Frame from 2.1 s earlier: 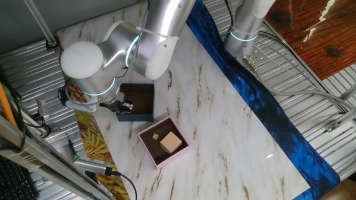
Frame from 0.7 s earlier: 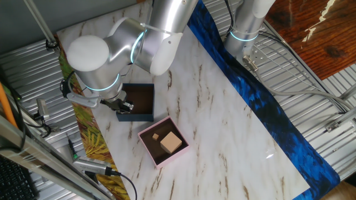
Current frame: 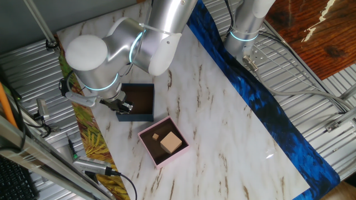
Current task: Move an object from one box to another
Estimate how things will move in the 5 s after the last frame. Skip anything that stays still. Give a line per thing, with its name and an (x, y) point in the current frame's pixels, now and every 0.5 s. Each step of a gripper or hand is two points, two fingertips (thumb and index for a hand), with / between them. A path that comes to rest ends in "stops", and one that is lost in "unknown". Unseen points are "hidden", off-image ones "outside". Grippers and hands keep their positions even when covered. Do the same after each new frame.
medium wooden cube: (124, 109) (124, 109) (124, 109) (124, 109) (124, 109) (124, 109) hidden (124, 109) (124, 109) hidden (120, 117)
robot gripper: (131, 107)/(126, 112) (132, 107)/(127, 112) (132, 104)/(127, 110) (131, 102)/(126, 108) (129, 101)/(124, 107) (131, 105)/(125, 111) (135, 108)/(127, 115) (132, 105)/(124, 112) (130, 102)/(122, 110) (132, 110)/(124, 117) (134, 113)/(125, 119)

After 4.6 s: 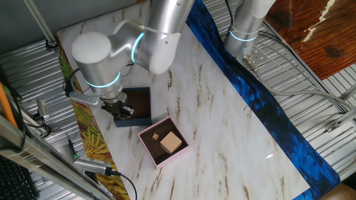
robot gripper: (132, 112)/(124, 118) (134, 113)/(125, 120) (134, 112)/(125, 119) (134, 110)/(125, 117) (135, 108)/(126, 114) (137, 105)/(126, 112) (138, 103)/(127, 109) (137, 102)/(126, 109) stops

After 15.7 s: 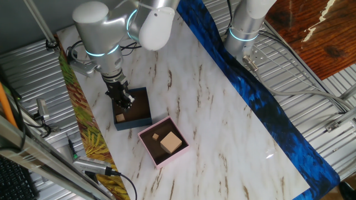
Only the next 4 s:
small wooden cube: hidden hidden hidden hidden (329, 65) (327, 65) (322, 66) stops
robot gripper: (133, 100)/(126, 109) (133, 100)/(126, 109) (132, 97)/(125, 107) (130, 91)/(123, 102) (127, 85)/(121, 97) (116, 71)/(111, 84) (112, 66)/(107, 79) (112, 64)/(106, 77) (105, 56)/(99, 69)
human hand: outside outside outside outside (339, 63)/(325, 67) (331, 65)/(323, 68) (325, 66)/(319, 70) (326, 67)/(318, 70) (333, 67)/(317, 70)

